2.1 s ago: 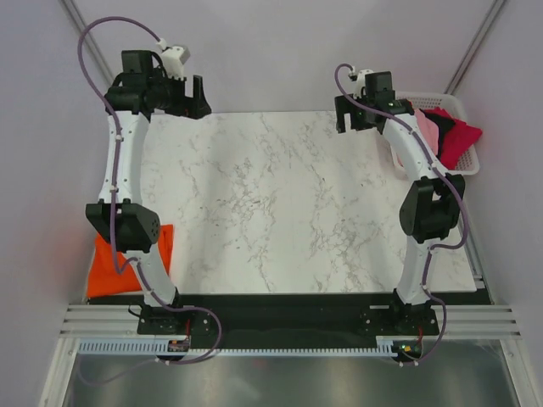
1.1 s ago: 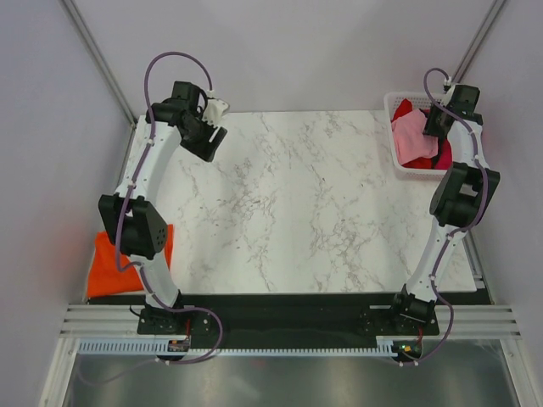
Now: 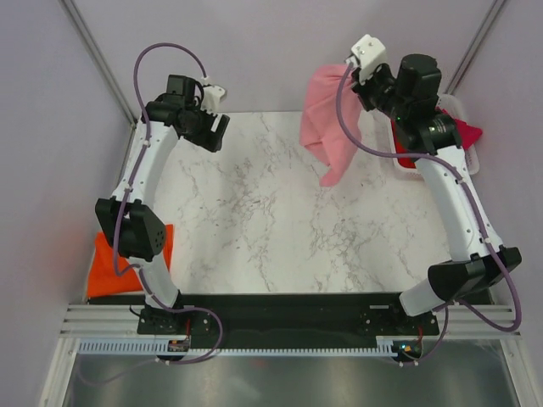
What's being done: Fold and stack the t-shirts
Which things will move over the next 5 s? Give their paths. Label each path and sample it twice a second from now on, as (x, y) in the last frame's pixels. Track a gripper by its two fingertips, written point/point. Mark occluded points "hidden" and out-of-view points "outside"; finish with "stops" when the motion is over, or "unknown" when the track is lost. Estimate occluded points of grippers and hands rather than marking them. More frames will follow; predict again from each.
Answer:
pink t-shirt: (330, 121) (302, 157) (303, 189) (306, 187) (306, 187) (306, 187) (266, 178) (266, 180) (275, 181) stops
robot's left gripper: (200, 137)/(220, 147) (199, 148)/(219, 158) (183, 158)/(202, 166) (183, 173)/(203, 182) (180, 172)/(200, 180) (181, 172)/(201, 180) (176, 158)/(196, 166) (175, 153)/(196, 161) (195, 176)/(210, 182) (202, 187)/(216, 192) (202, 186)/(215, 192)
robot's right gripper: (354, 79)/(354, 79) (323, 140)/(329, 133) (275, 191)/(277, 182) (259, 193)/(260, 185) (263, 197)/(264, 190) (266, 193)/(266, 193) (251, 94)/(251, 94) (331, 123)/(334, 120) (302, 179)/(307, 170) (289, 206)/(292, 198) (287, 197)/(289, 193)

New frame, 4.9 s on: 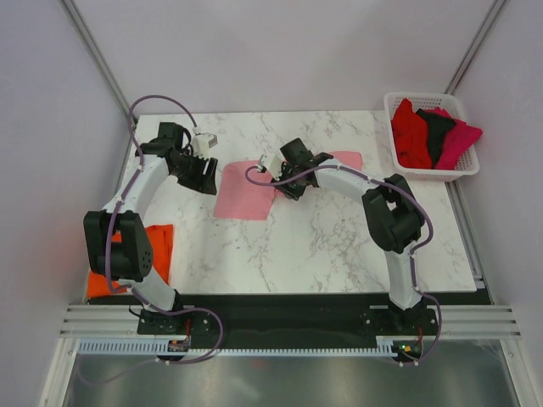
pink t-shirt: (275, 180) (275, 180) (297, 146) (251, 187) (269, 196) (270, 197) (270, 197) (270, 197) (271, 196) (267, 182) (255, 149)
robot's left gripper: (202, 187)/(216, 192) (200, 182)/(214, 188) (184, 151)/(200, 157) (175, 140)/(194, 147) (206, 178)/(221, 183) (207, 183)/(218, 187) (228, 201)/(237, 207) (227, 207)/(235, 213) (230, 213)/(230, 213) (217, 179)/(217, 179) (185, 109)/(185, 109)
robot's right gripper: (287, 197)/(290, 192) (293, 191)/(293, 191) (277, 98)/(277, 98) (291, 147)/(291, 147) (311, 165)/(311, 165) (312, 165)/(312, 165) (314, 165)/(314, 165) (314, 167)/(314, 167) (314, 167)/(314, 167) (321, 152)/(321, 152) (333, 111)/(333, 111)

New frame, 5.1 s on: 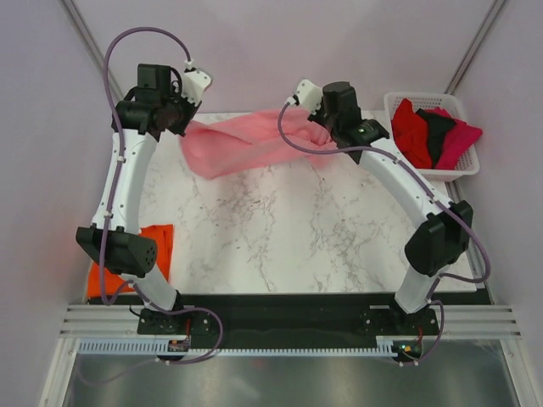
pink t-shirt: (253, 142) (282, 176) (277, 176) (277, 176) (277, 176) (277, 176) (277, 175) (284, 161) (299, 141) (297, 177) (292, 209)
robot's left gripper: (186, 122)/(186, 122) (188, 132)/(188, 132) (196, 132)/(196, 132) (196, 135)/(196, 135) (197, 139)/(197, 139) (197, 140)/(197, 140) (196, 142)/(196, 142) (172, 105)/(172, 105) (133, 92)/(133, 92) (86, 106)/(86, 106) (134, 103)/(134, 103)
robot's right gripper: (336, 109)/(336, 109) (340, 124)/(340, 124) (325, 126)/(332, 117) (352, 152)/(361, 147) (349, 184)/(357, 182) (347, 186)/(352, 185) (351, 180)/(351, 180) (380, 98)/(380, 98) (437, 84)/(437, 84) (508, 104)/(508, 104) (442, 78)/(442, 78)

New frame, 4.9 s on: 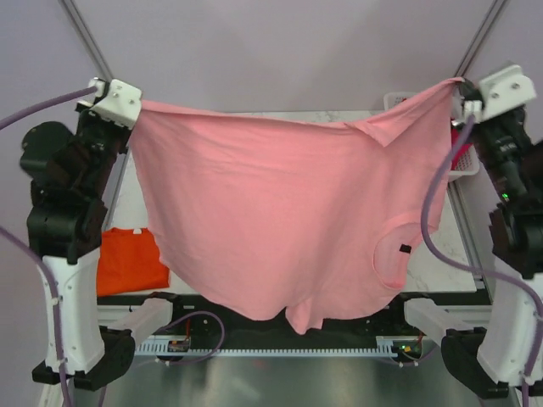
pink t-shirt: (293, 206) (288, 227) (286, 217) (288, 207) (287, 199) (287, 199) (286, 203) (286, 210) (286, 215) stops
robot's left gripper: (119, 98)/(119, 98) (194, 146)/(194, 146) (206, 147)/(206, 147) (202, 142)/(202, 142) (201, 132)/(201, 132) (199, 135)/(199, 135) (195, 139)/(195, 139) (194, 145)/(194, 145) (192, 162)/(192, 162) (178, 159)/(188, 168) (199, 164)/(202, 167)
robot's right gripper: (461, 76)/(461, 76) (370, 121)/(370, 121) (344, 126)/(344, 126) (343, 112)/(343, 112) (343, 112)/(343, 112) (351, 119)/(351, 119) (357, 136)/(357, 136) (363, 143)/(363, 143) (362, 171)/(362, 171) (354, 178)/(361, 172) (353, 173)/(358, 170)

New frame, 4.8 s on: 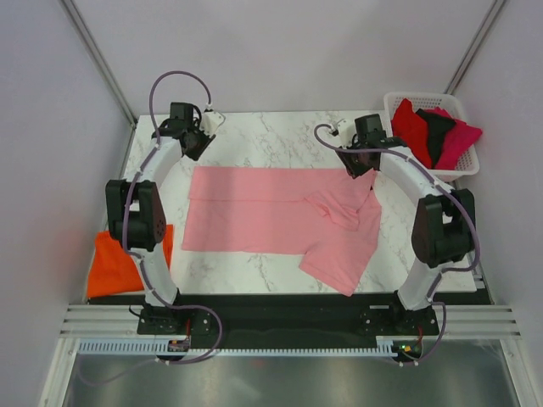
pink t-shirt: (286, 217) (286, 217) (288, 213) (287, 192) stops
robot's left gripper: (194, 149)/(200, 154) (201, 169)/(204, 171) (203, 166)/(205, 168) (198, 152)/(201, 154) (192, 125)/(199, 128) (208, 195)/(209, 195) (209, 203)/(210, 203) (209, 205)/(210, 205) (209, 205)/(211, 205) (209, 203)/(211, 204) (209, 198)/(211, 199)
robot's right gripper: (349, 173)/(355, 169) (357, 169)/(362, 167) (360, 170)/(362, 169) (354, 150)/(357, 148) (332, 143)/(336, 138) (314, 181)/(316, 178) (316, 186)/(319, 182) (319, 184)/(319, 184) (314, 186)/(314, 186) (309, 185)/(309, 185) (302, 190)/(304, 186)

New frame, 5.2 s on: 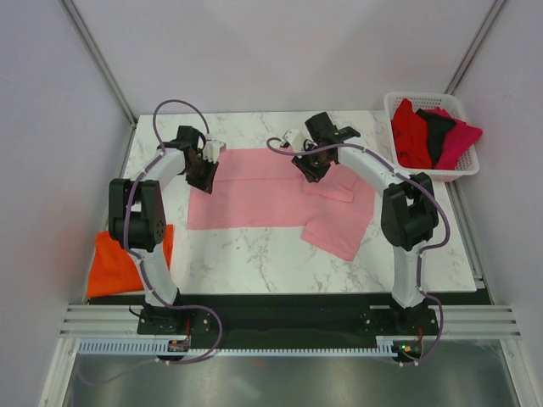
robot's left gripper: (209, 191)/(211, 192) (206, 163)/(209, 164) (202, 164)/(206, 166) (201, 154)/(205, 156) (180, 106)/(199, 114) (192, 167)/(206, 172) (193, 171)/(205, 176) (186, 181)/(198, 185) (177, 207)/(189, 209) (183, 213)/(192, 215) (185, 209)/(191, 210)
robot's right gripper: (309, 181)/(312, 177) (343, 157)/(346, 154) (353, 156)/(355, 154) (353, 145)/(356, 143) (352, 146)/(357, 140) (349, 249)/(347, 242) (345, 249)/(343, 242) (344, 250)/(344, 249) stops

